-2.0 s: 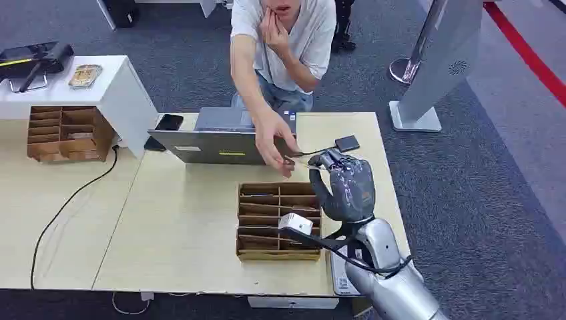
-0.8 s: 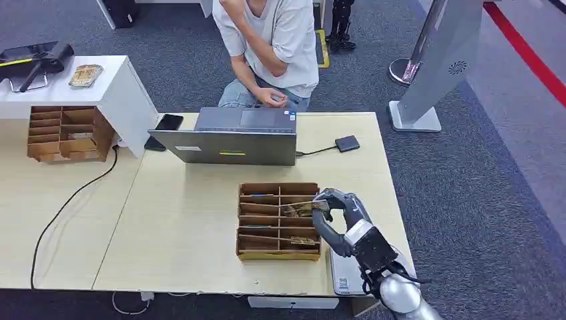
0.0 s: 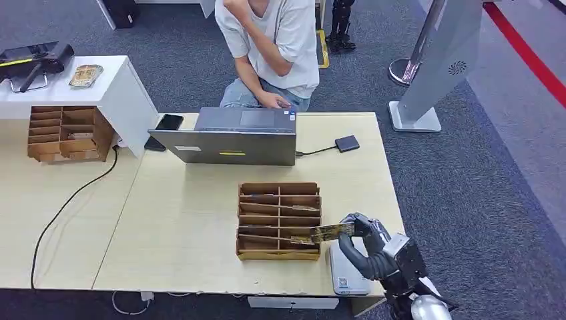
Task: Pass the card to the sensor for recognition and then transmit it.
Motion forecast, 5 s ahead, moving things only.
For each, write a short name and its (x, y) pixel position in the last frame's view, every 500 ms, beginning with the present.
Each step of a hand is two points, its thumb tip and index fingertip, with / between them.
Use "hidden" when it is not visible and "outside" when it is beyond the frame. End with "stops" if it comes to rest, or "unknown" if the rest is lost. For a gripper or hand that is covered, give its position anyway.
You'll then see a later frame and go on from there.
dark gold patterned card: (332, 232) (340, 239) (348, 247) (357, 256) (360, 261) (357, 264) (350, 266) (348, 263) (348, 256) (348, 252) (348, 251)
robot hand: (344, 235)/(343, 224) (352, 244)/(351, 231) (361, 251)/(361, 238) (371, 257)/(370, 245) (374, 262)/(372, 251) (371, 265)/(369, 254) (363, 266)/(362, 255) (361, 263)/(362, 250) (360, 258)/(361, 245) (358, 255)/(358, 242) (357, 253)/(357, 241)
human hand on the left: (289, 105)/(279, 109) (284, 105)/(273, 109) stops
human hand on the right: (242, 0)/(227, 0) (240, 0)/(225, 0) (237, 0)/(222, 0) stops

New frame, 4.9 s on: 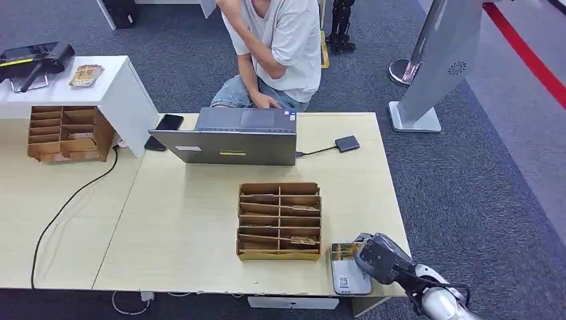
dark gold patterned card: (348, 251) (348, 249) (348, 248) (345, 241) (342, 234) (338, 226) (332, 217) (326, 204) (315, 178) (300, 158) (277, 148)
robot hand: (357, 254)/(357, 241) (357, 252)/(356, 240) (358, 250)/(357, 239) (354, 244)/(354, 233) (351, 239)/(350, 228) (346, 232)/(346, 221) (341, 224)/(341, 213) (336, 211)/(335, 200) (322, 184)/(322, 173) (308, 164)/(308, 153) (286, 155)/(286, 142)
human hand on the left: (280, 106)/(269, 110) (280, 106)/(269, 110) (280, 106)/(269, 110) (281, 106)/(269, 110) (281, 106)/(270, 110) (286, 98)/(279, 104) (298, 79)/(301, 87) (297, 72)/(303, 83) (278, 82)/(294, 95) (266, 87)/(289, 112) (257, 113)/(264, 133)
human hand on the right: (234, 0)/(219, 0) (232, 0)/(217, 0) (227, 0)/(213, 0) (231, 0)/(216, 0) (235, 0)/(219, 0) (246, 0)/(231, 0) (269, 0)/(254, 0) (273, 0)/(259, 0) (272, 0)/(258, 0) (281, 0)/(266, 1) (285, 3)/(270, 5)

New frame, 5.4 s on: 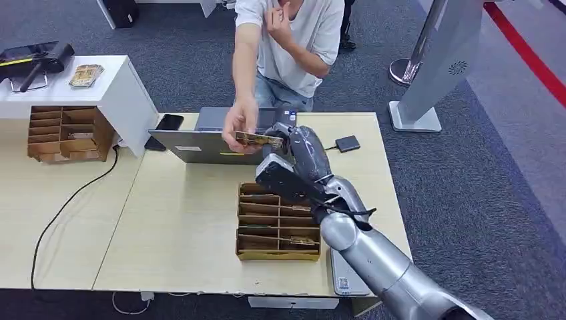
dark gold patterned card: (259, 140) (237, 132) (215, 124) hidden hidden hidden hidden hidden hidden hidden hidden
robot hand: (268, 148)/(268, 133) (258, 155)/(260, 121) (247, 163)/(251, 108) (244, 178)/(253, 115) (244, 194)/(257, 127) (247, 206)/(259, 138) (255, 210)/(258, 146) (262, 211)/(262, 150) (273, 216)/(268, 158) (287, 225)/(277, 171) (294, 225)/(283, 173)
human hand on the left: (249, 134)/(244, 149) (226, 126)/(226, 137) (203, 117)/(207, 124) (228, 112)/(229, 118) (266, 108)/(261, 113) (286, 106)/(279, 111) (286, 106)/(279, 112) (295, 107)/(289, 112) (297, 107)/(292, 112) (291, 107)/(285, 112) (288, 107)/(282, 112)
human hand on the right: (287, 4)/(273, 9) (279, 4)/(267, 5) (271, 3)/(261, 1) (259, 2)/(248, 0) (246, 1)/(233, 0) (240, 0)/(226, 0) (248, 0)/(233, 0) (258, 0)/(243, 0) (260, 9)/(246, 11) (248, 32)/(239, 37) (259, 54)/(254, 57)

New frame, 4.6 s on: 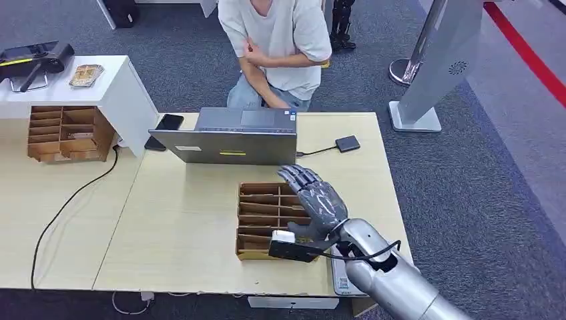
pale yellow patterned card: (302, 209) (302, 209) (302, 209) (302, 209) (302, 209) (302, 208) (301, 206) (302, 195) (300, 169) (297, 156) (287, 143)
robot hand: (288, 225)/(279, 171) (295, 225)/(283, 173) (296, 221)/(286, 175) (297, 217)/(289, 184) (298, 212)/(293, 193) (298, 208)/(296, 199) (298, 205)/(295, 196) (300, 196)/(298, 187) (305, 175)/(304, 167) (306, 165)/(305, 158) (295, 155)/(295, 147)
human hand on the left: (290, 107)/(284, 112) (289, 107)/(283, 112) (292, 106)/(287, 112) (293, 106)/(288, 112) (294, 106)/(289, 112) (295, 106)/(290, 112) (296, 107)/(291, 112) (295, 106)/(290, 112) (296, 106)/(294, 112) (299, 106)/(298, 112) (291, 105)/(288, 112)
human hand on the right: (249, 40)/(243, 48) (259, 54)/(254, 58) (259, 56)/(253, 58) (259, 56)/(253, 59) (260, 56)/(254, 60) (260, 57)/(254, 60) (260, 57)/(254, 60) (260, 57)/(254, 60) (260, 57)/(254, 60) (278, 47)/(255, 57) (296, 76)/(258, 93)

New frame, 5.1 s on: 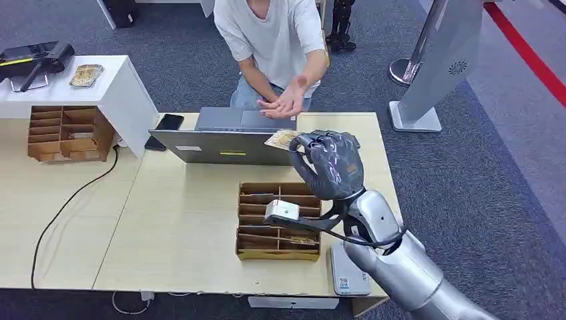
pale yellow patterned card: (285, 141) (274, 124) (274, 112) (276, 95) (298, 101) hidden hidden hidden hidden hidden hidden
robot hand: (293, 152)/(293, 144) (279, 134)/(279, 124) (278, 132)/(274, 112) (268, 156)/(274, 95) (258, 181)/(278, 108) (303, 200)/(311, 172) (316, 215)/(322, 198) (317, 220)/(324, 202) stops
human hand on the left: (288, 104)/(286, 111) (285, 104)/(283, 111) (264, 93)/(265, 113) (268, 84)/(269, 101) (299, 97)/(295, 106) (295, 104)/(288, 110) (289, 104)/(282, 110) (289, 105)/(281, 110) (302, 102)/(296, 109) (302, 104)/(298, 111) (292, 106)/(285, 111)
human hand on the right: (299, 84)/(259, 103) (290, 104)/(246, 115) (283, 99)/(259, 109) (283, 83)/(276, 98) (305, 97)/(309, 111) (300, 103)/(303, 112) (293, 105)/(295, 112) (295, 106)/(297, 113) (307, 106)/(307, 113) (307, 106)/(309, 113) (302, 108)/(302, 114)

